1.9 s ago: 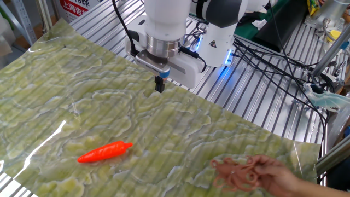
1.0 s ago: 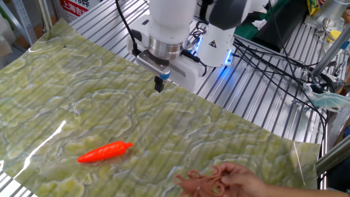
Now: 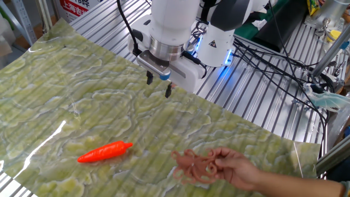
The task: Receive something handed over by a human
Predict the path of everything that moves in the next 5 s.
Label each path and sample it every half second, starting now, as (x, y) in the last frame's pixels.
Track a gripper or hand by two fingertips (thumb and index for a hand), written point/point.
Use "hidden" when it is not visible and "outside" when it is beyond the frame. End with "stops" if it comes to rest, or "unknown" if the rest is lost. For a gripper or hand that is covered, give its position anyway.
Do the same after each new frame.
brown toy octopus: (195, 166) (204, 151) (207, 140) (206, 129) (199, 125) (188, 134) (186, 131) (185, 128) (184, 135) (183, 143) (182, 151)
human hand: (215, 161)/(210, 153) (224, 148)/(219, 141) (226, 140)/(222, 133) (225, 132)/(222, 125) (217, 129)/(215, 122) (206, 136)/(205, 129) (205, 132)/(204, 125) (204, 129)/(203, 121) (203, 133)/(201, 126) (201, 138)/(197, 131) (199, 143)/(194, 136)
gripper: (158, 90)/(158, 90) (158, 90)/(158, 90) (145, 80)/(167, 96) (134, 73)/(153, 88) (133, 68)/(149, 84) (142, 70)/(155, 84) (152, 81)/(164, 96) (160, 97)/(168, 112) (163, 103)/(170, 119) (165, 109)/(172, 127) (175, 132)/(180, 151)

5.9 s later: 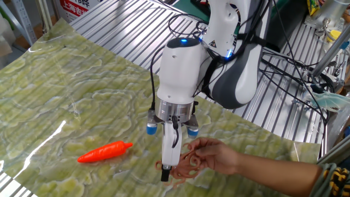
brown toy octopus: (179, 165) (182, 167) (184, 167) (189, 163) (199, 153) (199, 145) (196, 140) (192, 136) (188, 131) (185, 126) (183, 131)
human hand: (196, 152)/(188, 146) (197, 150)/(189, 145) (199, 149)/(191, 145) (202, 146)/(195, 142) (211, 137)/(208, 132) (216, 132)/(212, 125) (214, 130)/(210, 123) (212, 127)/(208, 120) (210, 125)/(206, 118) (208, 122)/(203, 115) (207, 125)/(201, 118)
gripper: (174, 144)/(176, 164) (174, 144)/(176, 164) (174, 144)/(176, 164) (173, 165)/(173, 165) (184, 157)/(184, 157) (189, 139)/(189, 139) (186, 133)/(186, 133) (185, 133)/(185, 133) (185, 133)/(185, 133) (185, 133)/(185, 133) (168, 121)/(183, 145)

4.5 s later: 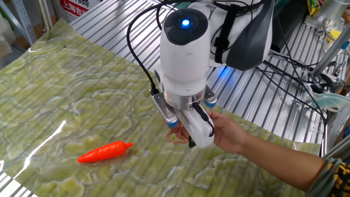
brown toy octopus: (185, 126) (183, 131) (184, 132) (185, 130) hidden hidden hidden hidden hidden hidden (220, 138)
human hand: (208, 122)/(203, 115) (207, 125)/(201, 118) (204, 125)/(198, 118) (207, 125)/(201, 118) (212, 130)/(207, 123) (217, 134)/(213, 127) (221, 135)/(217, 128) (224, 132)/(219, 126) (227, 130)/(222, 124) (230, 128)/(225, 122) (233, 125)/(227, 120)
gripper: (185, 133)/(185, 133) (168, 121)/(183, 145) (148, 118)/(164, 143) (137, 121)/(152, 145) (153, 137)/(167, 161) (166, 142)/(180, 168) (177, 144)/(191, 171) (184, 139)/(198, 165) (195, 137)/(210, 160) stops

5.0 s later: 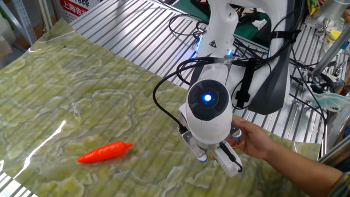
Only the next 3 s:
brown toy octopus: (220, 138) (216, 139) (206, 140) (185, 137) (170, 138) (163, 141) (157, 144)
human hand: (233, 125)/(227, 120) (251, 161)/(250, 152) outside outside outside outside outside
gripper: (195, 137)/(210, 160) (205, 142)/(217, 157) (191, 140)/(204, 157) (166, 135)/(180, 153) (144, 133)/(158, 149) (139, 139)/(153, 154) (141, 146)/(155, 160)

